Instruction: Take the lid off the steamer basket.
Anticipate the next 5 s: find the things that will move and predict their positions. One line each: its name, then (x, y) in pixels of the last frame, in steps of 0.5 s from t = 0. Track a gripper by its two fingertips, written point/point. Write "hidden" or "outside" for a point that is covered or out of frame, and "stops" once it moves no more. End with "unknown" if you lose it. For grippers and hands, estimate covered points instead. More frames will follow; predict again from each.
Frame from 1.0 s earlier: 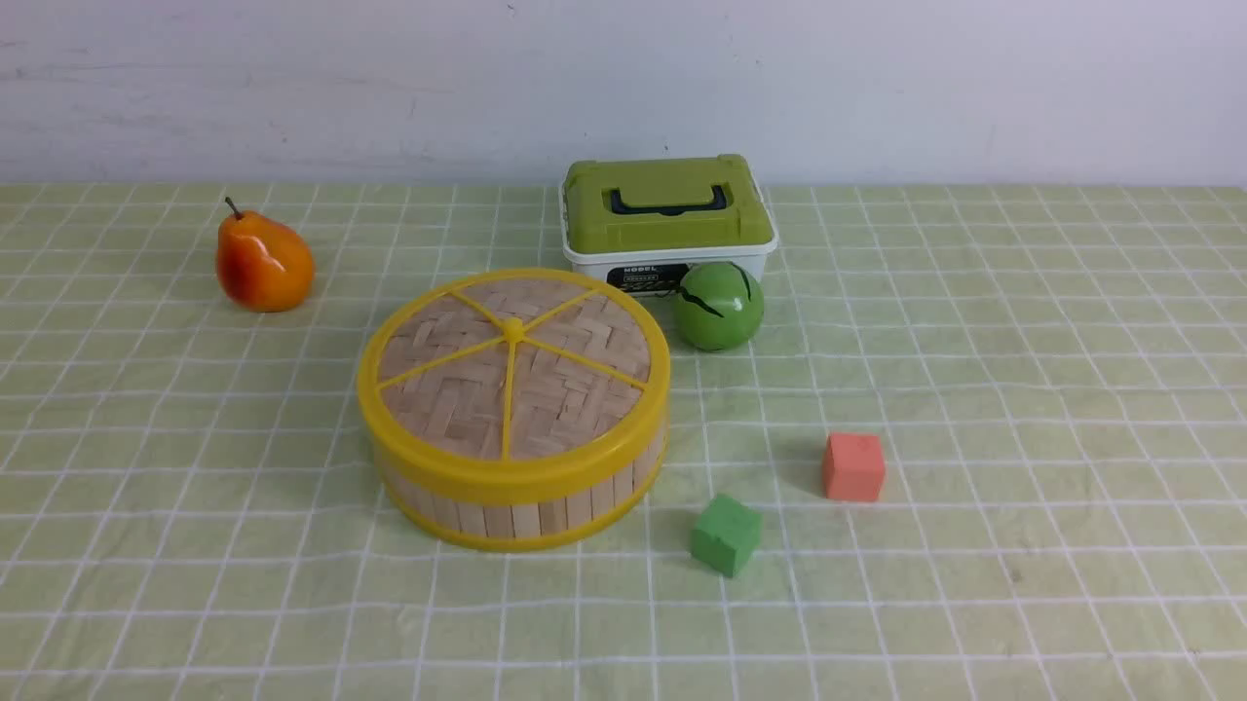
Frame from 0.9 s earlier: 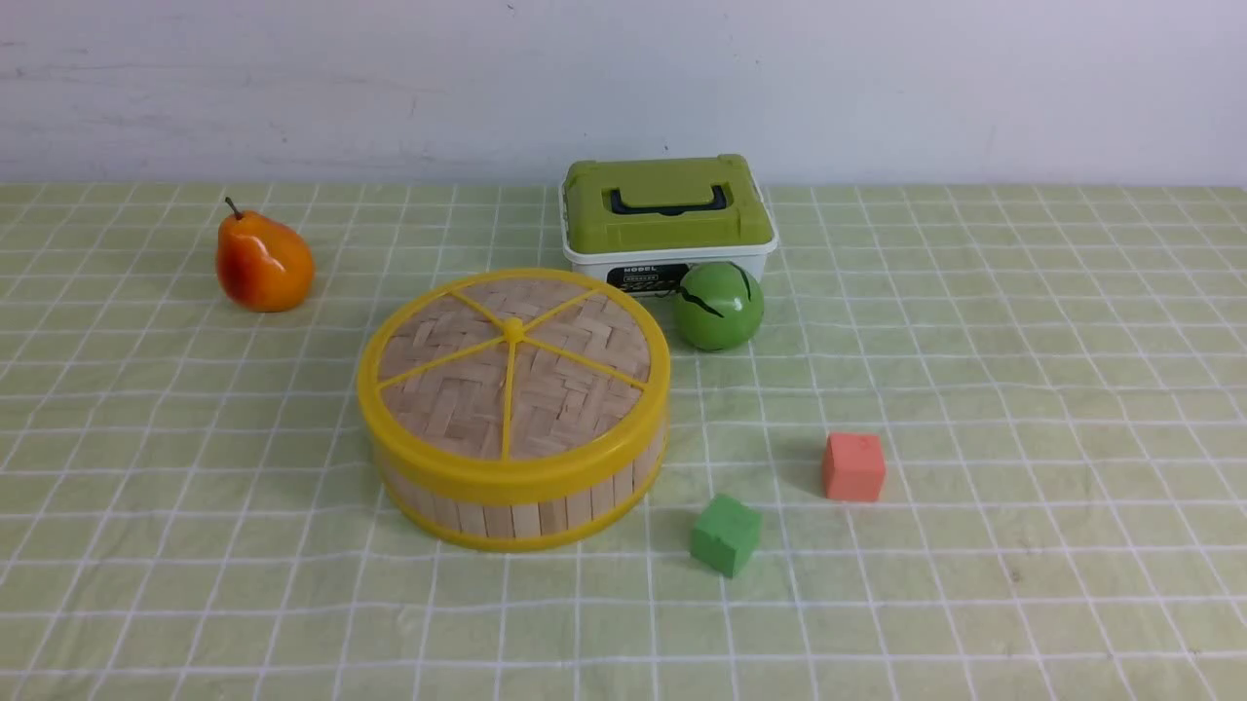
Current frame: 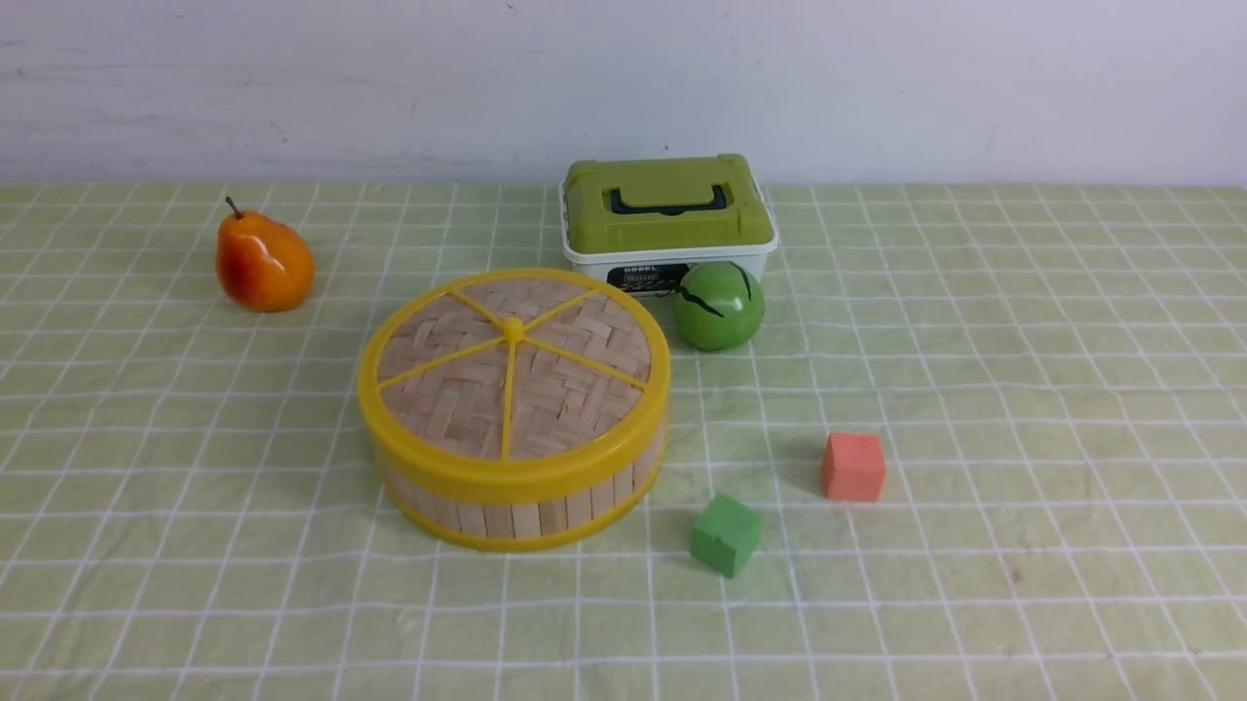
woven steamer lid with yellow rim: (514, 378) (514, 378) (514, 378) (514, 378) (514, 378) (514, 378) (514, 378) (514, 378) (514, 378) (448, 314) (338, 209)
robot's left gripper: outside outside outside outside outside outside (383, 288)/(383, 288) (513, 288)/(516, 288) (492, 311)/(544, 320) (509, 325)/(525, 328) (502, 248)/(520, 250)

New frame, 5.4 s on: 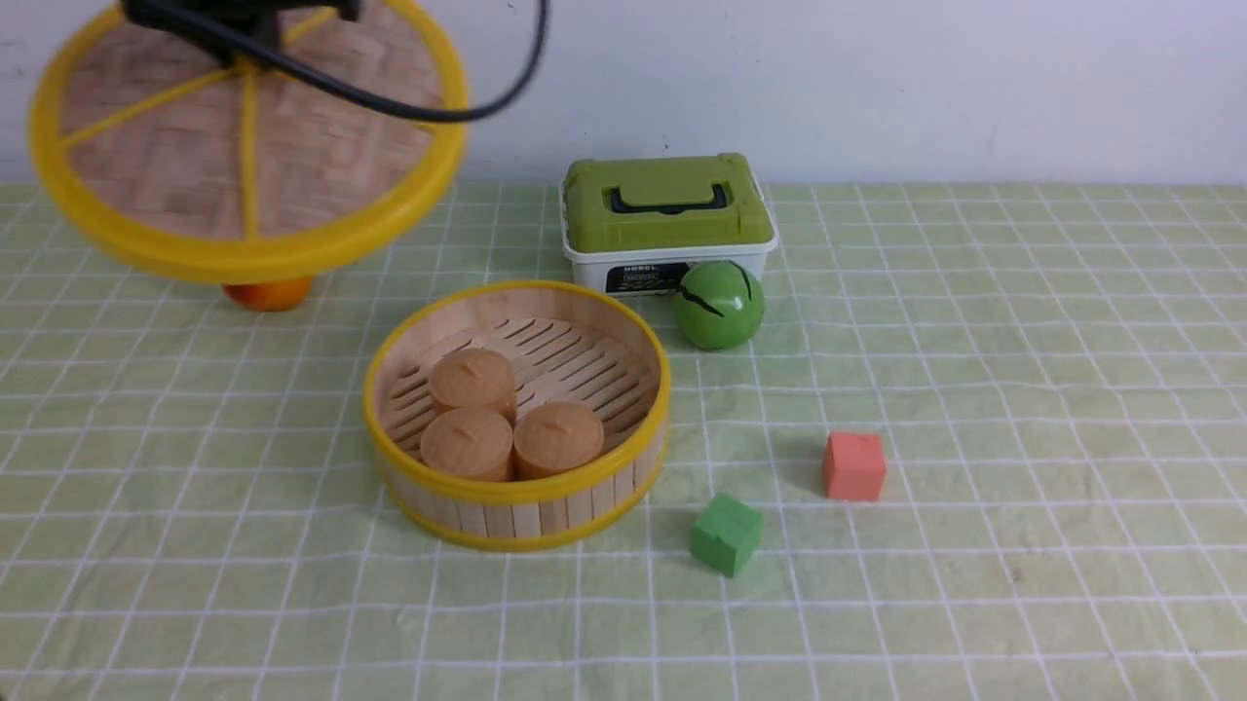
woven steamer lid with yellow rim: (249, 125) (173, 370) (201, 466) (207, 475) stops
robot's left gripper: (211, 38)/(235, 42) (142, 336)/(162, 333) (163, 400)/(212, 390) outside outside (6, 674)/(6, 674) (51, 628)/(51, 628) outside outside stops

